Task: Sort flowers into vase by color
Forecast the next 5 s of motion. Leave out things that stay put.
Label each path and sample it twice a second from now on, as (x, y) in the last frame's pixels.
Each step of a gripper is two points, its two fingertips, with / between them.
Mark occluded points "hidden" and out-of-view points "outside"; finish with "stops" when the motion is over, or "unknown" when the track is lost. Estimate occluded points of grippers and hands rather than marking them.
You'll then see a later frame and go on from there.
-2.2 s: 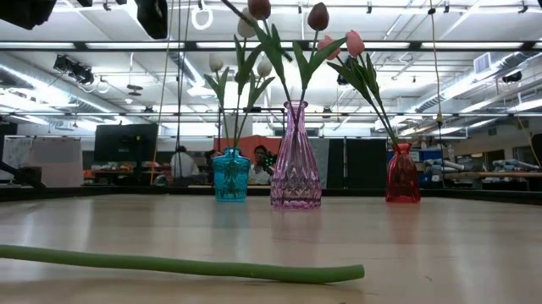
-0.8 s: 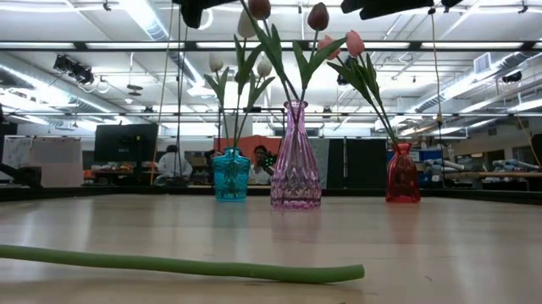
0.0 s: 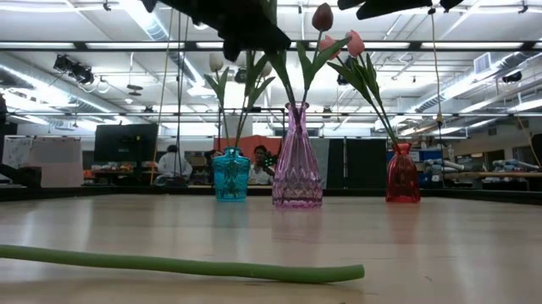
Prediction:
dark red tulip with upright leaves: (269, 30) (281, 42) (284, 46) (296, 56) stops
pink tulip: (127, 262) (127, 262) (127, 262) (127, 262) (127, 262) (127, 262) (127, 262) (127, 262) (127, 266) (129, 210) (132, 115)
dark red tulip: (313, 66) (321, 61) (323, 60) (325, 63) (325, 62) hidden hidden hidden (325, 62) stops
robot's left gripper: (289, 43)/(289, 43) (298, 46)/(299, 43) (292, 39)/(293, 26) (286, 25)/(286, 10) (268, 7)/outside outside outside (154, 10)/outside (154, 10)/outside (150, 4)/outside (149, 4)/outside
robot's right gripper: (342, 7)/(360, 16) (338, 1)/(356, 12) (337, 0)/(356, 12) outside/(355, 10) outside/(357, 6) outside/(249, 16) (182, 142)/(201, 168) (225, 201)/(229, 190) outside/(327, 267) (371, 276)/(370, 276) (393, 41)/(393, 41)

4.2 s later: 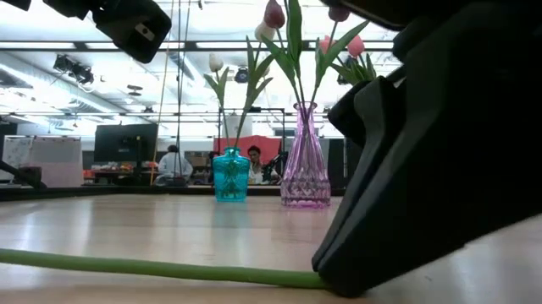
pink tulip: (127, 267) (130, 172) (133, 77) (150, 45) (178, 57) (206, 68) (203, 38) (191, 72) (215, 114) (219, 127) (218, 128)
robot's left gripper: (154, 10)/outside (149, 4)/outside (149, 4)/outside outside outside outside outside outside (238, 18)/outside (261, 46)/(248, 20) (260, 54)/(258, 50)
robot's right gripper: (359, 302)/(350, 293) (382, 167)/(381, 167) outside outside outside outside outside outside outside outside outside

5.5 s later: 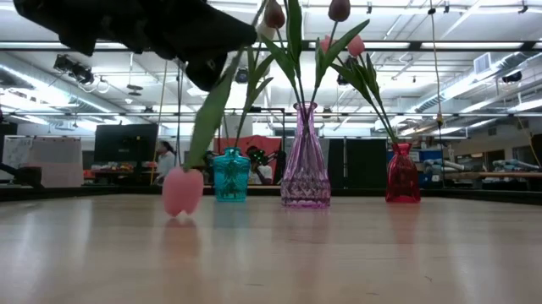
pink tulip: (211, 115) (197, 83) (204, 53) (201, 24) (192, 10) hidden hidden (296, 3) (285, 3) hidden hidden
robot's left gripper: (254, 37)/(254, 36) (239, 5)/(238, 4) outside outside outside outside outside outside (225, 2)/outside stops
robot's right gripper: outside outside (262, 5)/outside (258, 8)/outside outside outside outside outside outside outside outside

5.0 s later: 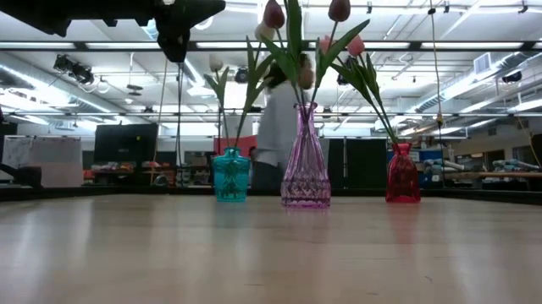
pink tulip: hidden hidden (354, 3) (350, 10) (369, 10) (380, 12) (392, 12) (397, 21) (400, 32) (402, 44) (402, 59)
robot's left gripper: (224, 3)/outside (225, 5)/outside (227, 10)/outside (226, 13)/outside (226, 21)/outside stops
robot's right gripper: outside outside outside outside outside outside outside outside (398, 12)/(399, 13) (390, 43)/(390, 43) (388, 48)/(388, 48)

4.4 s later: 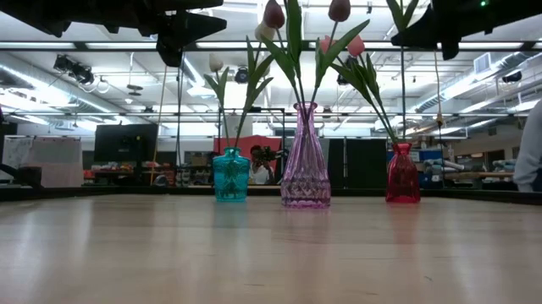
pink tulip: (402, 41) (402, 56) (402, 72) (402, 88) (406, 85) stops
robot's left gripper: (225, 23)/(222, 1) (225, 22)/(222, 0) (225, 22)/(222, 0) (225, 22)/(222, 0) (225, 22)/(222, 0) (211, 20)/outside (181, 26)/(172, 4) (160, 59)/(154, 41) (156, 66)/(149, 50) (152, 94)/(146, 81) (153, 93)/(148, 83)
robot's right gripper: (391, 42)/(391, 43) (389, 46)/(390, 46) (385, 75)/(386, 75) (391, 106)/(392, 106) (391, 107)/(395, 109) (397, 85)/(403, 93) (430, 53)/(428, 70) (440, 32)/(435, 54) (431, 34)/(423, 56) (423, 63)/(414, 81) (420, 70)/(413, 88)

